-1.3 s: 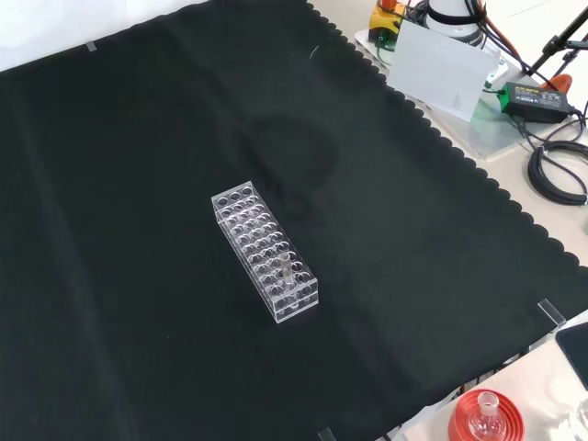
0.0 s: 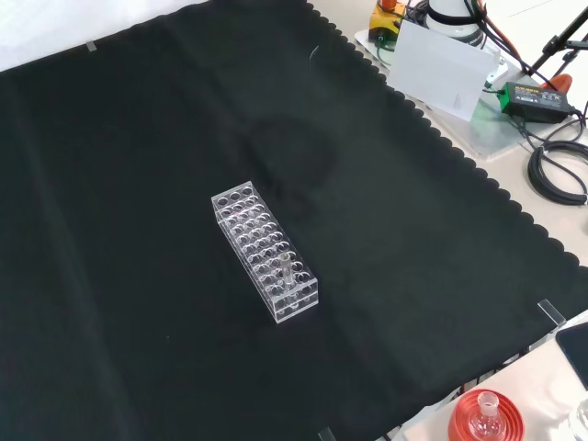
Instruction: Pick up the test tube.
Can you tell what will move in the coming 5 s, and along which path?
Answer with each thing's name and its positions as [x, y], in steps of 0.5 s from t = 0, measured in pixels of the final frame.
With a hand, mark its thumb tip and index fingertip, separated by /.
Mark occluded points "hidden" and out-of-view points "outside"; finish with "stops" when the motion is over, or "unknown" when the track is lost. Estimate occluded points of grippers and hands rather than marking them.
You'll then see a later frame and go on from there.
white five-fingered robot hand: outside outside outside [292, 68]/[213, 65] [297, 110]/[222, 120] [306, 155]/[235, 175] [318, 191]/[254, 215] [327, 219]/[270, 245] [322, 238]/[269, 264] [325, 244]/[277, 268] [325, 249]/[281, 271]

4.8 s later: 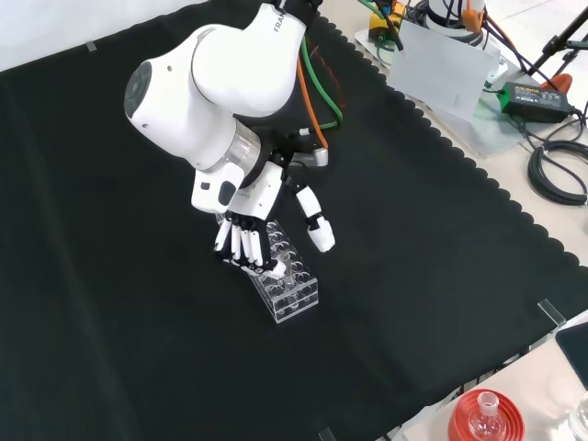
clear glass test tube: [288, 279] [288, 279] [288, 279] [287, 281] [288, 281] [288, 278] [287, 275] [287, 273] [286, 269] [283, 263] [281, 256]
white five-fingered robot hand: [326, 248]/[281, 270] [323, 252]/[280, 271] [315, 260]/[278, 274] [297, 271]/[278, 275] [296, 271]/[280, 275] [297, 267]/[282, 270] [296, 263]/[283, 266] [297, 261]/[284, 263] [297, 257]/[285, 258] [295, 250]/[284, 251] [294, 241]/[282, 241]

